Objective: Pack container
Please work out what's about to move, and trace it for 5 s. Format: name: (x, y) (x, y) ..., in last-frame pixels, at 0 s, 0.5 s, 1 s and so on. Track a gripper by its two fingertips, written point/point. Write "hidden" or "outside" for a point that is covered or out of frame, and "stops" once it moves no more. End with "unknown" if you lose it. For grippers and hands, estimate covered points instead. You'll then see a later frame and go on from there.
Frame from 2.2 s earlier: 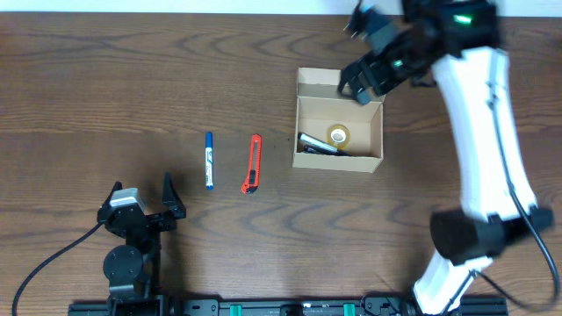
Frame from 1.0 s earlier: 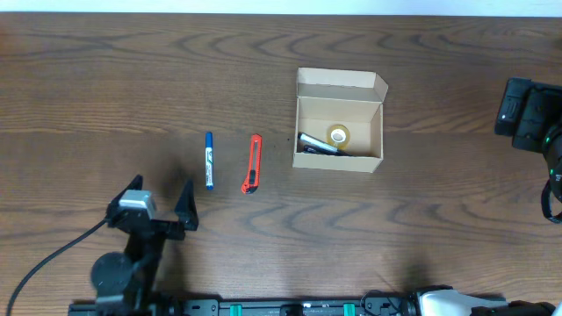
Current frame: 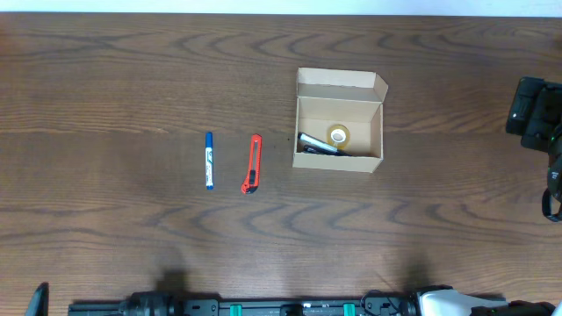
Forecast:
robot's left gripper: (45, 284)/(147, 298) (59, 233)/(153, 256) (87, 123)/(153, 138) (130, 138)/(179, 143) (162, 151)/(202, 151) (163, 157)/(203, 155) (182, 153)/(224, 161) (203, 158)/(243, 168) (218, 155)/(258, 168) (222, 160)/(261, 172) (231, 159)/(269, 171)

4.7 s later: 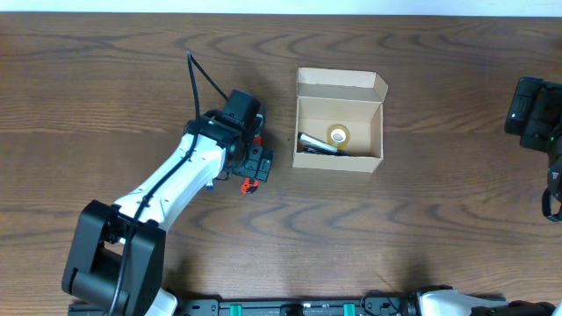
robot's left gripper: (227, 158)/(265, 170) (224, 159)/(262, 171) (180, 156)/(220, 159) (179, 161)/(220, 160) (185, 164)/(222, 163) (185, 162)/(224, 161) (194, 164)/(224, 162) (199, 163)/(220, 162) (202, 162)/(218, 162) (210, 160)/(211, 160) (212, 161)/(213, 161)

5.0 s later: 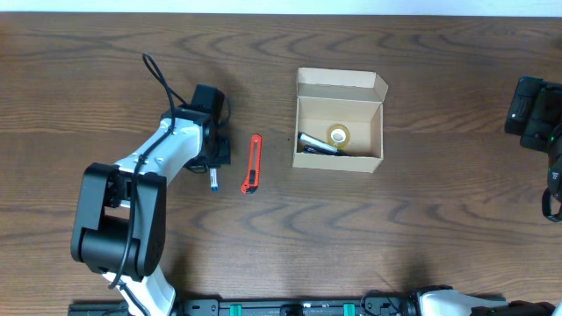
blue-capped white marker: (212, 162) (257, 150) (302, 139) (327, 124) (327, 118) (334, 118) (336, 129) (336, 140) stops
robot's left gripper: (213, 163)/(214, 163) (234, 112)/(235, 112) (309, 118)/(309, 119) (327, 120)/(328, 121) (327, 116)/(327, 117) (336, 116)/(337, 117) (342, 125)/(343, 126) (337, 139)/(338, 139) (333, 132)/(344, 144) (327, 120)/(340, 133) (199, 46)/(227, 52)

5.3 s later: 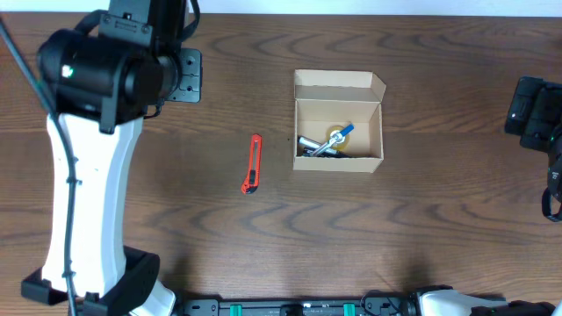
robot's left gripper: (162, 71)/(189, 75) (203, 116)/(227, 117) (225, 150)/(247, 150) (241, 159)/(261, 160) (237, 152)/(258, 155) (237, 163)/(258, 166) (251, 173)/(271, 176) (250, 170)/(271, 173) (243, 166)/(262, 168) stops

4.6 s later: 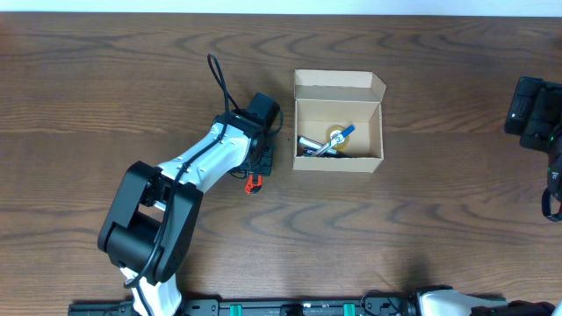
red utility knife: (256, 164) (254, 163) (253, 165) (278, 143) (303, 122) (328, 100) (334, 114) (337, 125) (334, 132) (332, 134) (332, 140)
robot's left gripper: (243, 166)/(262, 168) (247, 168)/(258, 170) (250, 170)/(253, 170) (266, 112)/(269, 113) (302, 121)/(304, 123) (328, 103)/(330, 105) (337, 117)/(339, 119) (336, 129)/(338, 131) (332, 137)/(334, 138) (333, 136)/(335, 138) (326, 136)/(337, 146)

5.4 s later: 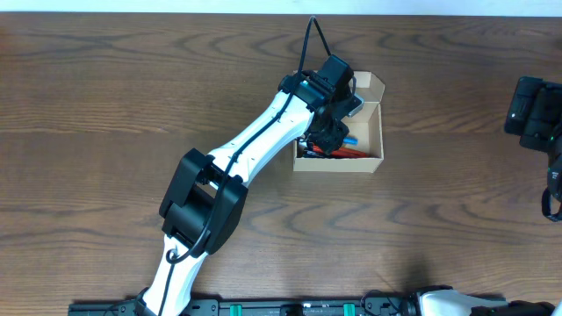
robot's left gripper: (325, 134)/(339, 147) (334, 82)/(348, 95) (238, 27)/(263, 38) (79, 25)/(118, 26) (155, 42)/(159, 42) (204, 66)/(205, 66) (230, 82)/(231, 82) (254, 75)/(255, 74) (267, 89)/(268, 88) (269, 95)/(269, 94) (269, 93)/(270, 93)
robot's right gripper: (538, 90)/outside (538, 90)/outside (526, 84)/outside (482, 59)/(558, 66) (430, 67)/(465, 67) (456, 83)/(456, 83) (439, 93)/(439, 93) (404, 105)/(404, 105) (388, 119)/(388, 119) (407, 97)/(407, 97) (392, 98)/(392, 98)

